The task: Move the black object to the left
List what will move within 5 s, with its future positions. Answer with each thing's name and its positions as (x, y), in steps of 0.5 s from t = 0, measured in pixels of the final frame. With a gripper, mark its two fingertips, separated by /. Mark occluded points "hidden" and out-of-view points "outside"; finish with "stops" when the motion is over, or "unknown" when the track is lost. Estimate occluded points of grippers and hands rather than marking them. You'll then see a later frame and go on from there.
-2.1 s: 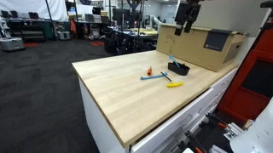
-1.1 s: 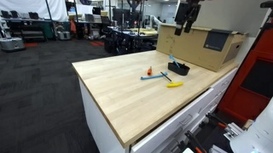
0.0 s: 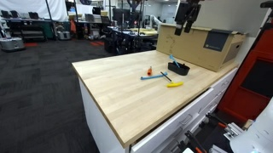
gripper: (186, 32)/(178, 35) (186, 32)/(178, 35) (186, 32)/(178, 35) (186, 32)/(178, 35) (186, 32)/(178, 35) (186, 32)/(178, 35) (186, 32)/(178, 34) (188, 33)/(181, 37) (187, 41)/(183, 45) (186, 52)/(182, 55) (187, 61)/(182, 64)

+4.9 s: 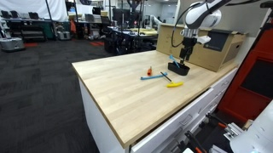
black plastic container: (179, 68) (179, 68) (179, 68) (179, 68) (179, 68) (179, 68) (179, 68) (179, 68) (178, 65) (175, 60) (166, 63)
light blue brush: (175, 61) (175, 61) (175, 61) (175, 61) (175, 61) (175, 61) (175, 61) (175, 61) (173, 57) (168, 52) (155, 54)
gripper: (187, 60)/(182, 63) (187, 63)/(183, 66) (186, 63)/(182, 66) (186, 65)/(181, 68) (186, 69)/(180, 71) (185, 67)/(179, 70) (182, 70)/(177, 73) (180, 71)/(178, 72) (178, 69)/(177, 69) (174, 63)/(174, 63) (166, 66)/(165, 67)

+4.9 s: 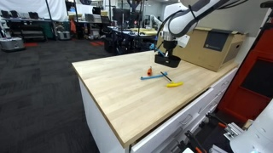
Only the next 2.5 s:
black plastic container: (168, 61) (161, 68) (158, 73) (155, 78) (153, 82) (153, 84)
light blue brush: (158, 51) (148, 61) (144, 68) (140, 74) (138, 78) (138, 79)
gripper: (168, 64)/(167, 65) (162, 73)/(162, 73) (164, 77)/(164, 78) (162, 78)/(163, 78) (162, 84)/(162, 84) (159, 83)/(163, 85)

